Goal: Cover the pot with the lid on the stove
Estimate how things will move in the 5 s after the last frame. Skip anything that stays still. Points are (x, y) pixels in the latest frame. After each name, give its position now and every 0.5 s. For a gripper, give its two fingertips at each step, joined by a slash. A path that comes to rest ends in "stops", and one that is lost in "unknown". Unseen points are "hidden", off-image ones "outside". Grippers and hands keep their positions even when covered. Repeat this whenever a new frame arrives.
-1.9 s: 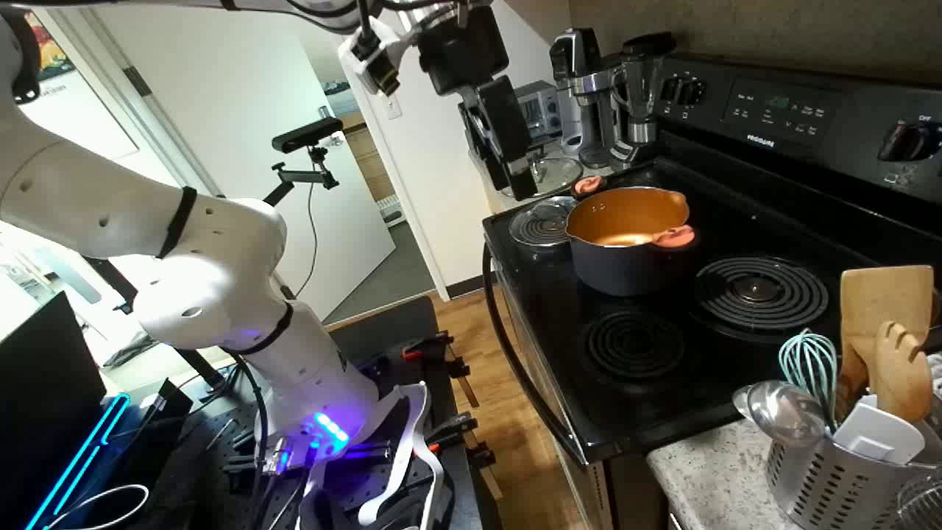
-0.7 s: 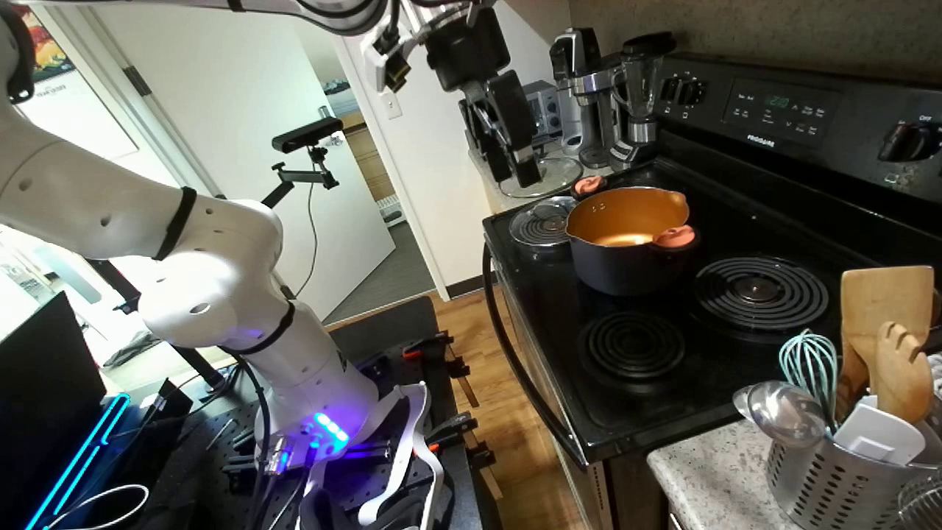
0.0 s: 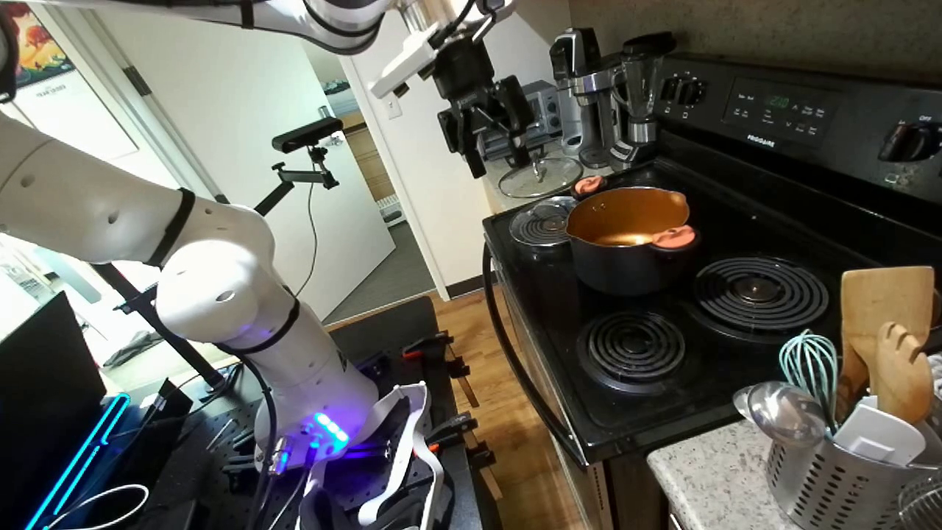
gripper: (524, 165)/(483, 175) (513, 168)/(471, 182) (517, 172)/(474, 185) (521, 168)/(479, 183) (514, 177)/(472, 189) (508, 177)/(468, 189) (509, 176)/(469, 187) (517, 157)/(479, 168) (537, 142)/(500, 152) (562, 136)/(527, 150) (562, 135)/(526, 150)

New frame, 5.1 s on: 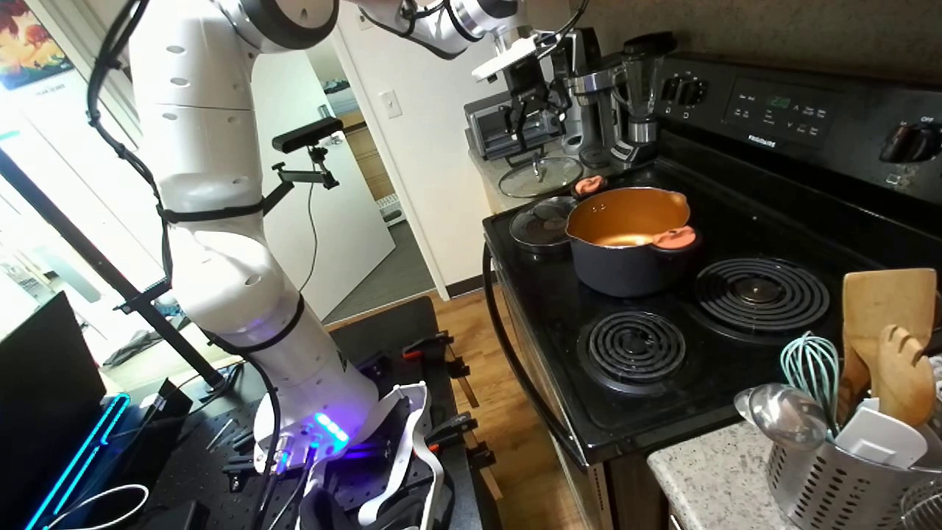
gripper: (562, 135)/(526, 149) (561, 133)/(523, 146) (554, 152)/(517, 160) (529, 170)/(496, 170) (528, 171)/(495, 170) (545, 173)/(515, 178) (559, 177)/(536, 187) (570, 177)/(551, 190) (572, 179)/(554, 192) (561, 188)/(544, 200) (558, 195)/(540, 206)

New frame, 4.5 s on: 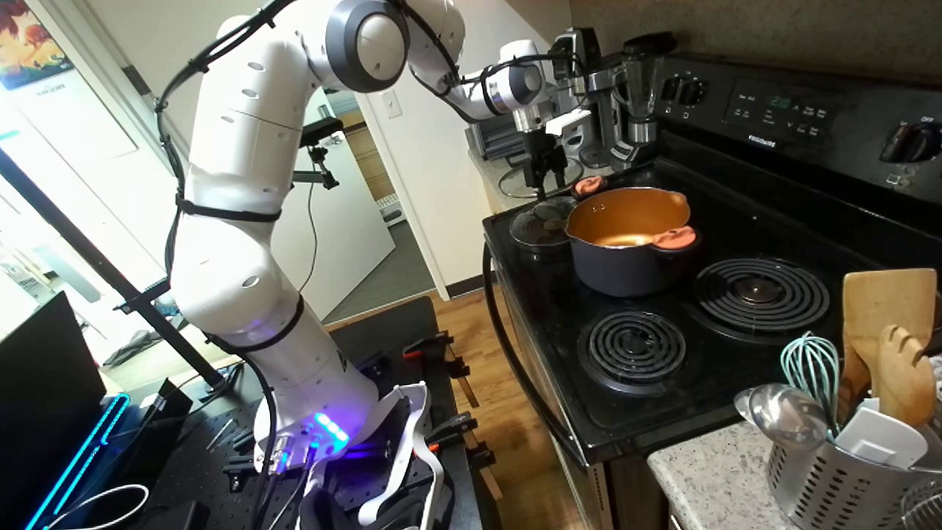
glass lid with metal handle: (548, 222) (548, 222) (548, 222) (548, 222) (548, 222) (546, 218) (544, 209) (541, 199) (537, 184) (530, 164) (519, 138)
gripper: (561, 187)/(544, 200) (558, 195)/(540, 206) (554, 205)/(538, 215) (552, 209)/(540, 217) (551, 207)/(548, 209) (551, 207)/(549, 209) (547, 201)/(545, 203) (540, 183)/(538, 185) (534, 166)/(532, 168) (525, 148)/(523, 150) (508, 119)/(506, 121)

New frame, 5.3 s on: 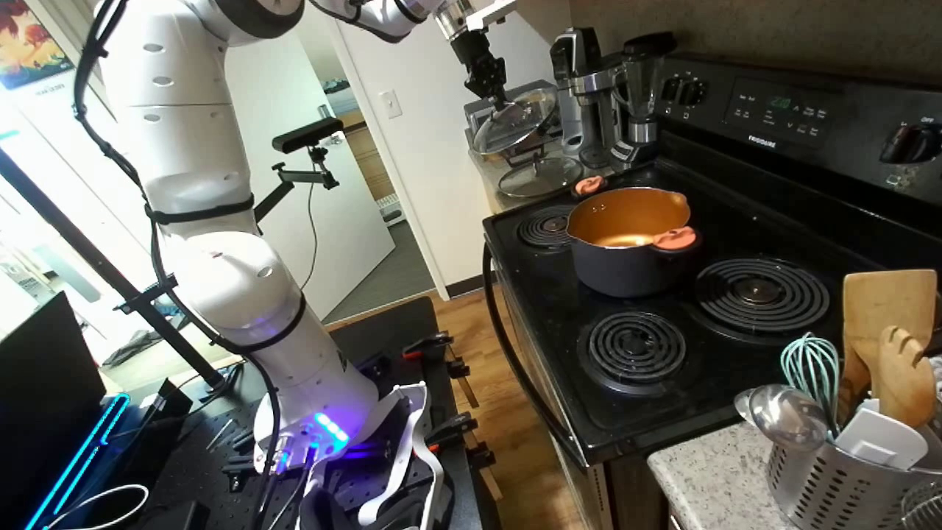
glass lid with metal handle: (515, 122) (518, 123) (532, 131) (558, 137) (567, 143) (567, 147) (567, 152) (567, 160) (568, 163) (574, 161) (585, 161)
gripper: (505, 106)/(502, 108) (506, 106)/(502, 108) (517, 112)/(512, 115) (547, 116)/(541, 120) (555, 121)/(549, 125) (554, 126)/(548, 129) (554, 129)/(548, 132) (555, 142)/(549, 145) (556, 142)/(550, 145) (562, 140)/(555, 143) (576, 139)/(569, 141)

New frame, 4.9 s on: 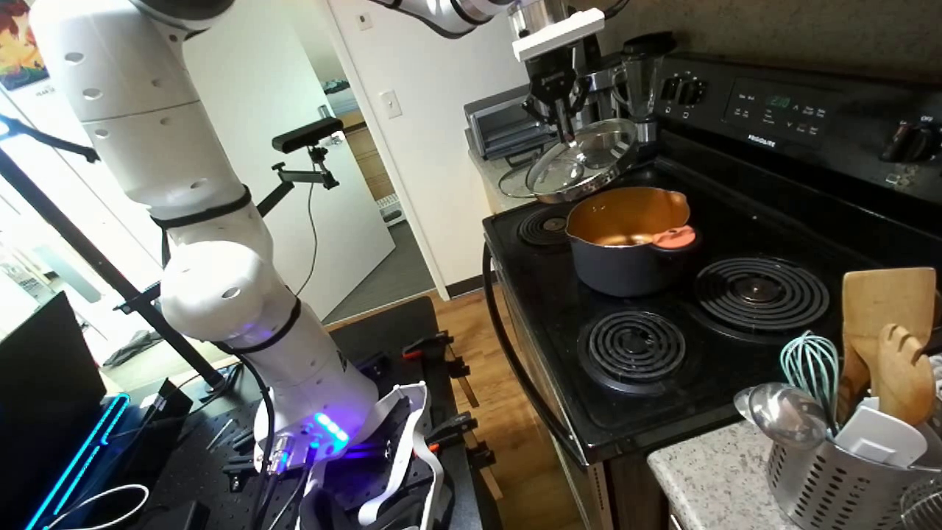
glass lid with metal handle: (581, 159) (594, 168) (606, 177) (608, 178) (614, 181) (620, 191) (624, 201) stops
gripper: (571, 138)/(564, 141) (588, 144)/(581, 146) (598, 154)/(590, 156) (600, 155)/(592, 156) (608, 157)/(601, 158) (615, 166)/(608, 167) (620, 179)/(613, 179) stops

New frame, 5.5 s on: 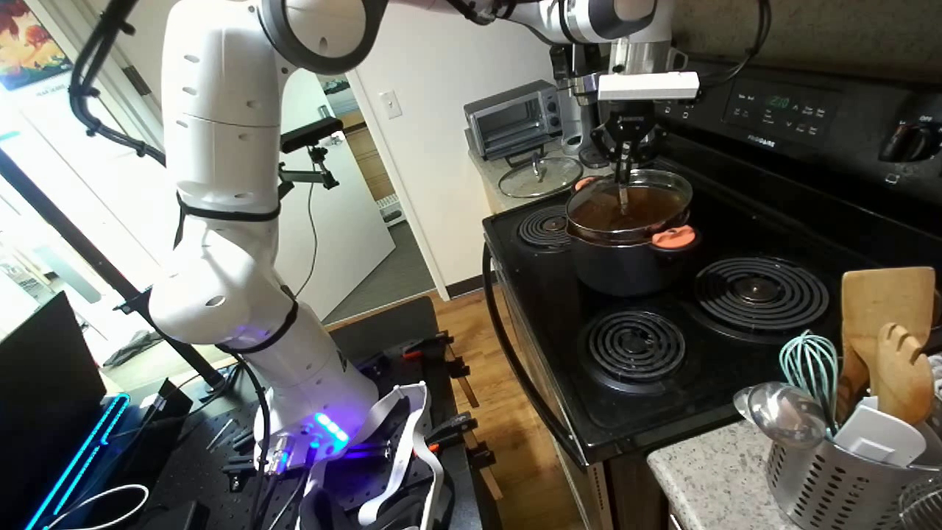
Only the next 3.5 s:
gripper: (626, 182)/(618, 181) (626, 186)/(618, 186) (625, 189)/(618, 188) (626, 194)/(618, 193) (626, 195)/(619, 195) (637, 190)/(613, 189) (654, 176)/(606, 174) (648, 109)/(596, 118)

